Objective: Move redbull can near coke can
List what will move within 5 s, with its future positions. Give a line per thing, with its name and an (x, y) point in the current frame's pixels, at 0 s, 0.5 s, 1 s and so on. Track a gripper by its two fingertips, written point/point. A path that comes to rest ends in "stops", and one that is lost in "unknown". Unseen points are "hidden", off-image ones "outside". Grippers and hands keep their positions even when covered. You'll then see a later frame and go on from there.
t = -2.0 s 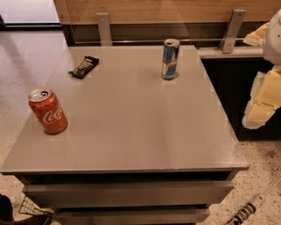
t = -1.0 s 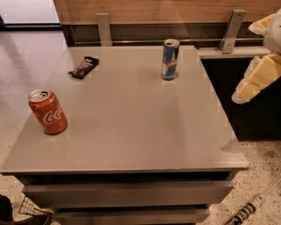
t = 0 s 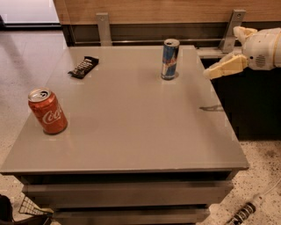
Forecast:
blue Red Bull can: (170, 59) (170, 59) (170, 59) (170, 59) (170, 59) (170, 59) (170, 58) (170, 57) (168, 58) (167, 56) (163, 51)
robot gripper: (206, 75)/(235, 29) (198, 71)/(226, 32) (191, 67)/(217, 34) (179, 65)/(204, 35) (167, 62)/(190, 35) (162, 63)/(180, 41) (160, 57)/(169, 46) (161, 55)/(169, 46) (160, 55)/(167, 46) (158, 54)/(166, 44) (154, 49)/(162, 39)

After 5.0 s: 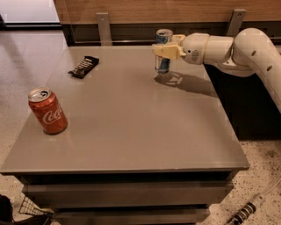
blue Red Bull can: (163, 51) (145, 55) (122, 64) (103, 75) (94, 83) (88, 92) (83, 100) (81, 104) (79, 107) (77, 109) (76, 109)
robot gripper: (154, 49)/(162, 39) (135, 53)/(143, 42) (110, 62)/(120, 49) (90, 74)/(101, 59) (79, 83)/(90, 66) (73, 92)/(84, 74) (67, 102)/(78, 83) (66, 107)/(77, 87) (64, 109)/(74, 89) (61, 111)/(72, 90) (60, 112)/(71, 91)

